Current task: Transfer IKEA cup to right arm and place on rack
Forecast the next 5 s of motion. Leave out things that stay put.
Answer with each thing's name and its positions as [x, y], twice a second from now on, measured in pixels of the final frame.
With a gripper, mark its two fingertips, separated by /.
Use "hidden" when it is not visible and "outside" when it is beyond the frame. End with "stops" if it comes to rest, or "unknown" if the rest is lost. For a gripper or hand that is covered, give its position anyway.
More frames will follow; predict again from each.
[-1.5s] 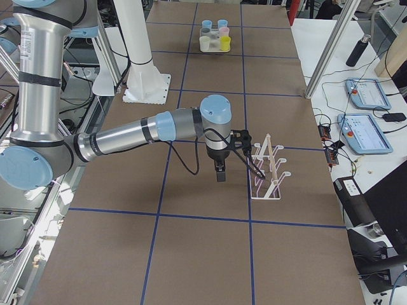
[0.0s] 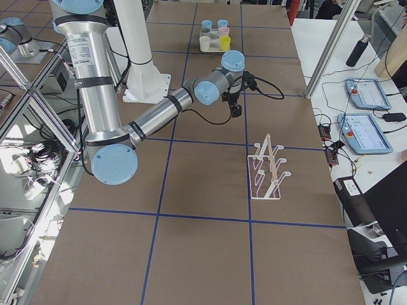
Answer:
light blue cup: [223, 25] [223, 25] [223, 25] [223, 24] [223, 23] [224, 22] [226, 18] [228, 13] [230, 7] [230, 12] [227, 24]
robot's left gripper: outside/[229, 3] [226, 7]/[224, 11] [223, 15]/[221, 18] [223, 18]/[221, 21] [224, 20]/[224, 20] [225, 18]/[225, 18] [227, 11]/[227, 11] outside outside [230, 7]/[230, 7] [228, 19]/[228, 19]
robot's right gripper: [224, 102]/[234, 116] [224, 101]/[233, 116] [224, 101]/[233, 116] [224, 101]/[233, 115] [223, 101]/[233, 115] [224, 100]/[234, 114] [226, 97]/[237, 109] [226, 90]/[239, 100] [222, 87]/[236, 94] [215, 76]/[228, 82] [210, 66]/[223, 73]

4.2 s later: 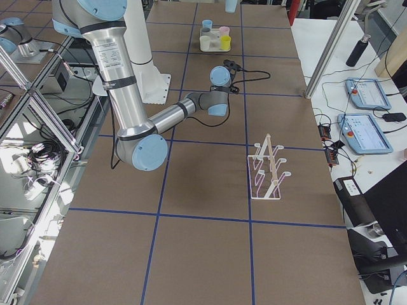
light blue cup: [231, 5] [230, 17] [225, 29] [220, 40] [217, 47] [214, 51] [214, 52] [213, 53] [213, 54] [214, 54] [223, 60]
robot's left gripper: outside [230, 13]/[230, 13] [225, 25]/[225, 25] [219, 39]/[220, 39] [215, 46]/[215, 45] [213, 50]/[213, 50] [213, 52]/[213, 52] [213, 53]/[213, 53] [212, 53]/[213, 52] [212, 51]/[215, 48] [220, 44]/[224, 40]
robot's right gripper: [219, 83]/[233, 90] [212, 70]/[225, 77] [209, 65]/[222, 71] [208, 62]/[222, 68] [206, 60]/[220, 65] [205, 60]/[219, 64] [203, 59]/[217, 63] [203, 58]/[216, 62] [205, 58]/[215, 61] [205, 58]/[215, 61] [214, 65]/[224, 67]

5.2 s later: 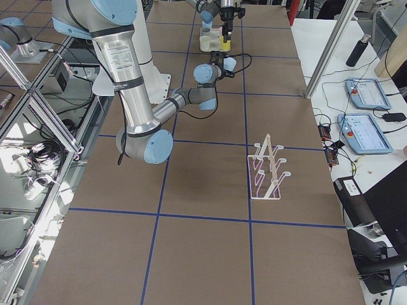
light blue cup: [229, 64] [251, 80] [273, 97] [293, 113] [295, 131] [296, 148] [293, 151] [289, 154] [286, 157] stops
robot's left gripper: [225, 42]/[229, 40] [239, 25]/[239, 27] [242, 4]/[239, 10] [241, 1]/[238, 7] [239, 1]/[236, 8] stops
robot's right gripper: [221, 70]/[232, 73] [242, 89]/[253, 88] [268, 107]/[280, 99] [295, 121]/[303, 109] [301, 138]/[307, 127] [299, 154]/[305, 143] [293, 161]/[300, 150] [290, 163]/[297, 152] [289, 163]/[294, 152] stops

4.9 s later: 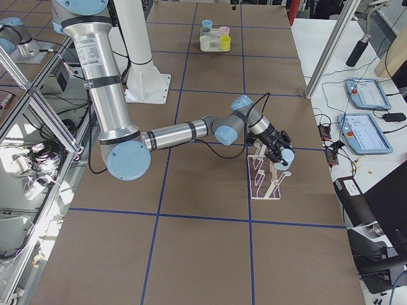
pink cup: [224, 32] [224, 32] [224, 32] [224, 32] [224, 32] [224, 32] [224, 32] [224, 32] [224, 32] [224, 29] [228, 19]
robot's left gripper: [238, 3]/[234, 9] [238, 3]/[234, 9] [238, 3]/[234, 9] [238, 2]/[234, 8] [235, 5]/[232, 10] [234, 11]/[232, 17] [231, 22]/[229, 28] [227, 26]/[226, 29] [226, 26]/[225, 28] [224, 25]/[224, 25] [229, 12]/[229, 12]
robot's right gripper: [287, 165]/[292, 154] [284, 166]/[292, 152] [287, 153]/[295, 138] [276, 133]/[289, 119] [260, 114]/[278, 109] [246, 96]/[262, 101] [236, 97]/[251, 103] [234, 98]/[249, 104] [233, 98]/[248, 105] [232, 98]/[247, 105] [227, 93]/[241, 99]

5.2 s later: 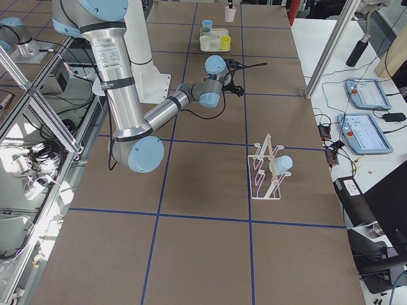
pink cup: [230, 14] [228, 18] [227, 22] [222, 39] [217, 54] [216, 59] stops
robot's left gripper: [231, 7]/[231, 7] [233, 4]/[233, 4] [227, 18]/[228, 18] [221, 38]/[221, 38] [216, 52]/[216, 52] [214, 58]/[214, 58] stops
robot's right gripper: [224, 90]/[239, 95] [219, 85]/[234, 88] [215, 79]/[229, 83] [210, 73]/[225, 76] [207, 70]/[222, 73] [207, 68]/[222, 71] [207, 67]/[222, 70] stops

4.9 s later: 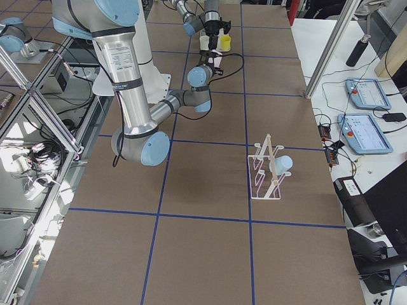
pink cup: [215, 60] [216, 61] [217, 62] [220, 65] [238, 78] [256, 92] [272, 103] [286, 113] [292, 123] [289, 134] [287, 140]
robot's left gripper: [214, 58]/[214, 58] [214, 58]/[214, 58] [214, 57]/[216, 54] [218, 50]/[222, 45] [227, 41]/[230, 39] [230, 21]/[229, 24] [233, 7]/[230, 12] stops
robot's right gripper: [208, 66]/[220, 68] [209, 65]/[219, 67] [208, 66]/[219, 68] [212, 71]/[223, 73] [229, 84]/[240, 85] [250, 98]/[262, 96] [273, 115]/[286, 108] [295, 121]/[304, 110] [297, 130]/[305, 119] [295, 141]/[302, 131] [291, 147]/[298, 137]

